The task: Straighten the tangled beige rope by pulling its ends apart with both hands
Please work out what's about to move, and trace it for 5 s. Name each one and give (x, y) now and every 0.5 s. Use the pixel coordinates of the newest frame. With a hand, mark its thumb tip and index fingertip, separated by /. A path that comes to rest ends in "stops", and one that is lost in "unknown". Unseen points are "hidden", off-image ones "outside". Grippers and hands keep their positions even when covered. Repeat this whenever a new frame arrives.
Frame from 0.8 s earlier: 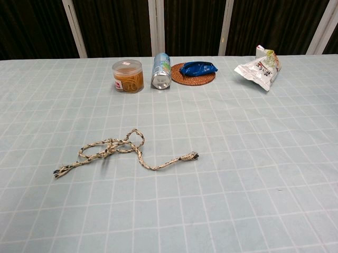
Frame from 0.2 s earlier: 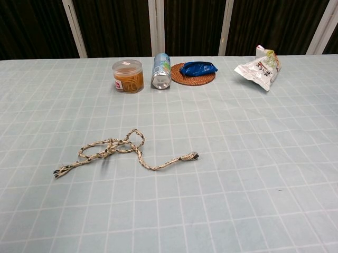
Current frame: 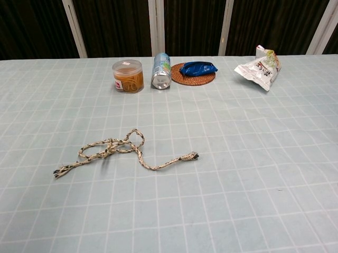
beige braided rope: (122, 151) (122, 151) (122, 151) (122, 151) (122, 151) (122, 151) (122, 152) (123, 153) (126, 152) (134, 151) (143, 152)
right robot hand: outside (293, 172)/(269, 142) (262, 171)/(244, 146) (220, 166)/(210, 147) (196, 166)/(189, 150) (182, 169)/(178, 155) (180, 169)/(178, 160) (179, 168)/(179, 162) (188, 161)/(189, 158) (206, 148)/(207, 144) (218, 142)/(218, 138)

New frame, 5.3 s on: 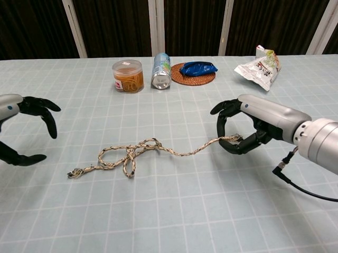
beige braided rope: (146, 152) (146, 152) (148, 152) (148, 152) (148, 152) (151, 145) (156, 136) (168, 139) (169, 127) (169, 129) (169, 136)
left robot hand: (45, 157)/(54, 137) (74, 171)/(81, 154) (82, 174)/(85, 163) (88, 176)/(90, 167) (88, 170)/(89, 167) (71, 140)/(72, 136) (24, 106)/(26, 102) outside outside outside outside
right robot hand: (221, 141)/(221, 137) (221, 140)/(222, 136) (223, 139)/(224, 135) (223, 140)/(224, 135) (224, 140)/(226, 136) (242, 130)/(243, 126) (296, 108)/(297, 103) outside outside outside outside

